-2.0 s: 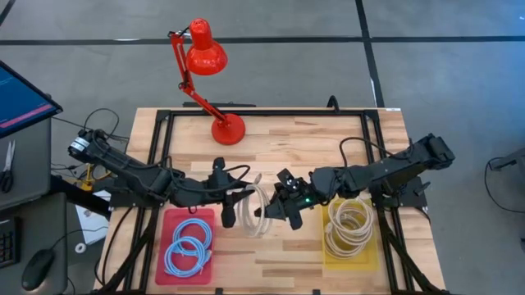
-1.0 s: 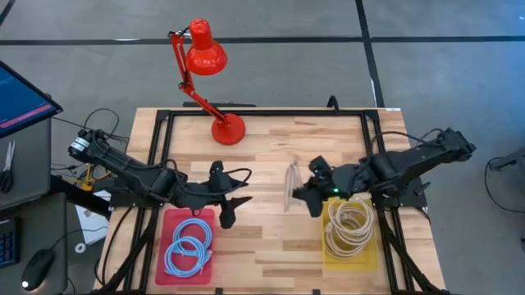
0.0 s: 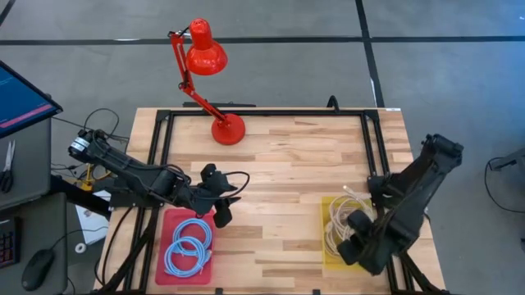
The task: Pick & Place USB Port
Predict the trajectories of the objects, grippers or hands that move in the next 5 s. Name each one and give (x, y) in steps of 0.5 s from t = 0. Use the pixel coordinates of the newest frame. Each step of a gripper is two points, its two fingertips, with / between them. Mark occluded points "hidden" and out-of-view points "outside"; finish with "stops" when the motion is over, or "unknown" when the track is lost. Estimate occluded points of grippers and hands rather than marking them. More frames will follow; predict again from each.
beige coiled cable: (340, 239) (342, 243) (344, 247) stops
robot's left gripper: (238, 189)/(241, 197) (238, 189)/(241, 197) (238, 189)/(241, 197) (238, 189)/(241, 197) (246, 189)/(247, 195) (226, 167)/(226, 167) (216, 164)/(216, 164) (182, 152)/(182, 152) (182, 153)/(182, 154) (187, 157)/(187, 157) (188, 156)/(188, 156)
robot's right gripper: (353, 244)/(353, 244) (341, 250)/(341, 250) (337, 252)/(341, 249) (338, 244)/(342, 238) (313, 223)/(313, 220) (321, 199)/(321, 199) (340, 178)/(340, 178) (347, 163)/(347, 163) (356, 155)/(356, 155) (366, 157)/(366, 157) (376, 162)/(376, 162)

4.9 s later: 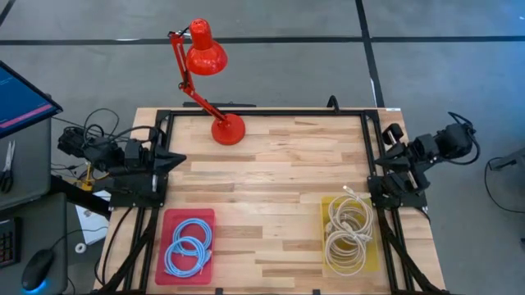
robot's left gripper: (187, 157)/(187, 157) (191, 155)/(191, 155) (198, 147)/(198, 147) (211, 136)/(211, 136) (209, 125)/(209, 126) (210, 126)/(210, 126) (210, 129)/(210, 129) (195, 136)/(195, 136) (186, 137)/(186, 137) (184, 136)/(184, 136) (178, 139)/(178, 139)
robot's right gripper: (376, 162)/(376, 162) (368, 154)/(368, 154) (365, 151)/(365, 151) (365, 145)/(365, 145) (358, 134)/(358, 134) (359, 128)/(359, 128) (357, 137)/(357, 137) (372, 138)/(372, 138) (376, 142)/(376, 142) stops

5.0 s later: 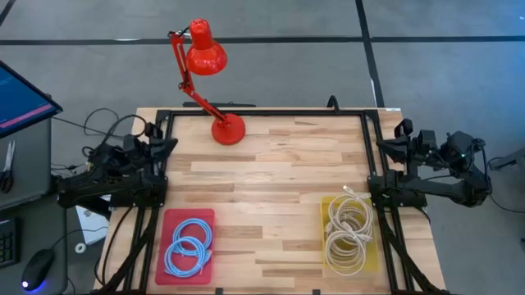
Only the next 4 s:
robot's left gripper: (178, 139)/(178, 139) (183, 142)/(183, 143) (196, 152)/(196, 152) (204, 156)/(204, 156) (206, 157)/(206, 157) (210, 161)/(210, 161) stops
robot's right gripper: (376, 142)/(376, 142) (356, 148)/(356, 148) (341, 156)/(341, 156) (331, 165)/(331, 165) stops

